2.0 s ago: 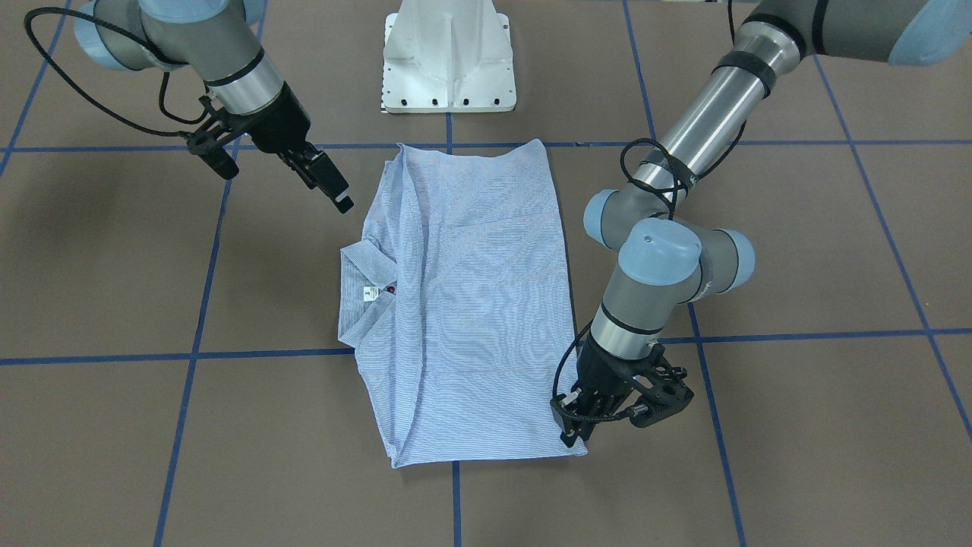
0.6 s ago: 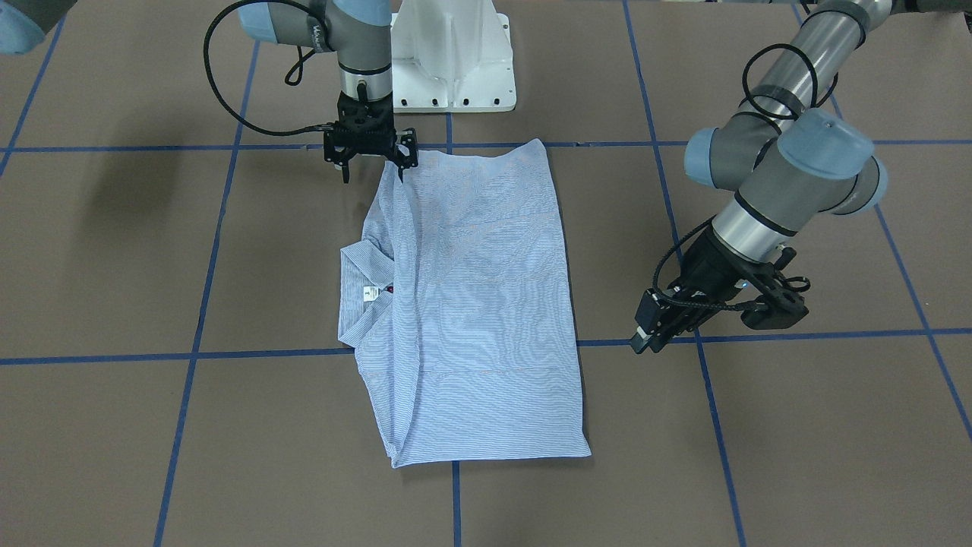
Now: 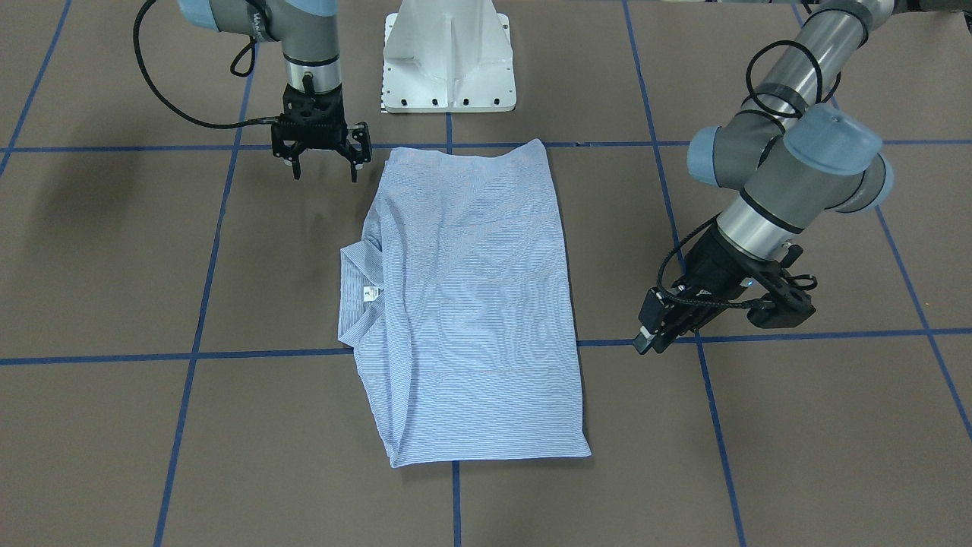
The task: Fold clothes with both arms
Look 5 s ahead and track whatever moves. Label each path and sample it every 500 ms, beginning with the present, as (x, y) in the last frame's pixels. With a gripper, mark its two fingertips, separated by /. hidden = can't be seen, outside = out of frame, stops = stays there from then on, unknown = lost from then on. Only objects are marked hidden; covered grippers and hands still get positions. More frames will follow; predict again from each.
robot's left gripper: (653, 350)/(637, 351) (662, 349)/(647, 350) (721, 337)/(707, 337) (734, 336)/(720, 336) (740, 336)/(726, 337) (740, 330)/(725, 331) stops
robot's right gripper: (354, 182)/(302, 179) (387, 207)/(334, 204) (408, 237)/(356, 235) (373, 250)/(320, 249) (342, 229)/(287, 229) (368, 214)/(321, 203) (395, 179)/(364, 162) (402, 169)/(377, 150) (408, 177)/(385, 158) (407, 180)/(387, 164) (409, 179)/(391, 164)

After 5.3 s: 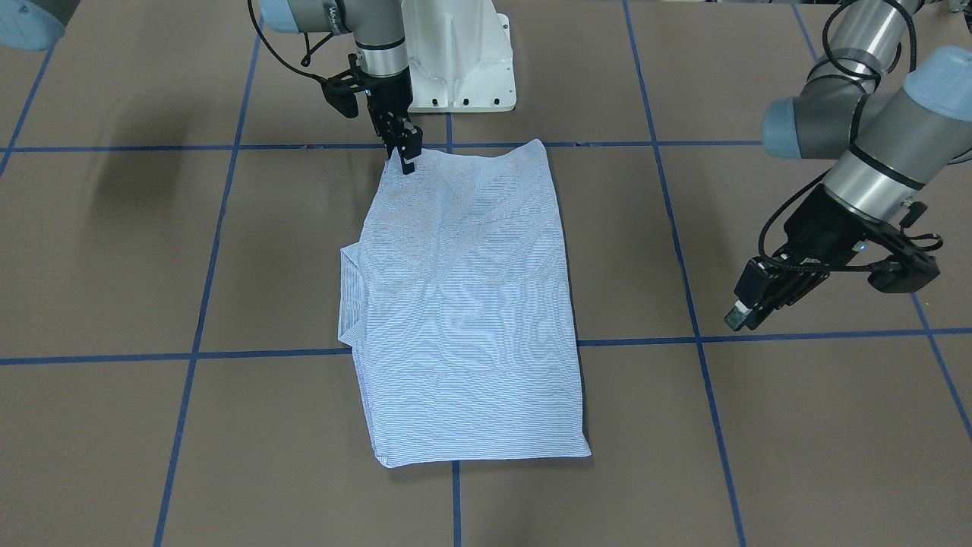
light blue striped shirt: (465, 307) (465, 306) (464, 305) (463, 304) (463, 303) (463, 302) (463, 302) (463, 301) (463, 300) (460, 290) (453, 256)
robot's left gripper: (745, 327)/(730, 328) (746, 325)/(731, 326) (747, 322)/(732, 323) (713, 304)/(700, 306) (596, 212)/(585, 215) (549, 169)/(538, 174) (538, 153)/(525, 159) (534, 147)/(522, 153) (533, 152)/(529, 154) (521, 135)/(521, 135) (514, 99)/(514, 99)
robot's right gripper: (409, 174)/(395, 163) (403, 169)/(401, 168) (402, 168)/(401, 167) (401, 163)/(400, 162) (394, 159)/(393, 158) (395, 158)/(394, 157) (396, 157)/(395, 156) (397, 156)/(396, 155) (396, 155)/(396, 155) (392, 152)/(391, 151) (380, 111)/(379, 111)

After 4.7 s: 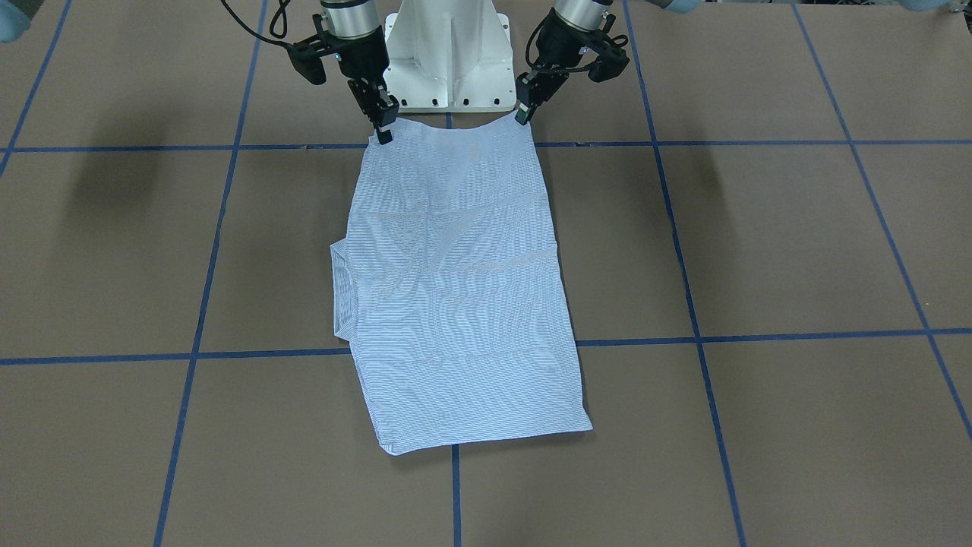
light blue striped shirt: (459, 287) (450, 240) (444, 212) (446, 240) (448, 268) (448, 279) (448, 290) (448, 298) stops
robot's left gripper: (519, 125)/(519, 125) (512, 77)/(512, 78) (514, 69)/(513, 69) (520, 150)/(519, 150) (535, 221)/(535, 221) (537, 278)/(537, 278) (557, 344)/(556, 345) (601, 354)/(568, 370) (694, 335)/(646, 339) (930, 308)/(863, 295) outside
robot's right gripper: (386, 143)/(385, 143) (377, 90)/(376, 89) (366, 93)/(365, 92) (368, 175)/(368, 174) (373, 230)/(372, 229) (377, 276)/(376, 275) (379, 357)/(374, 352) (364, 393)/(330, 364) (260, 395)/(214, 370) (83, 349)/(15, 342) outside

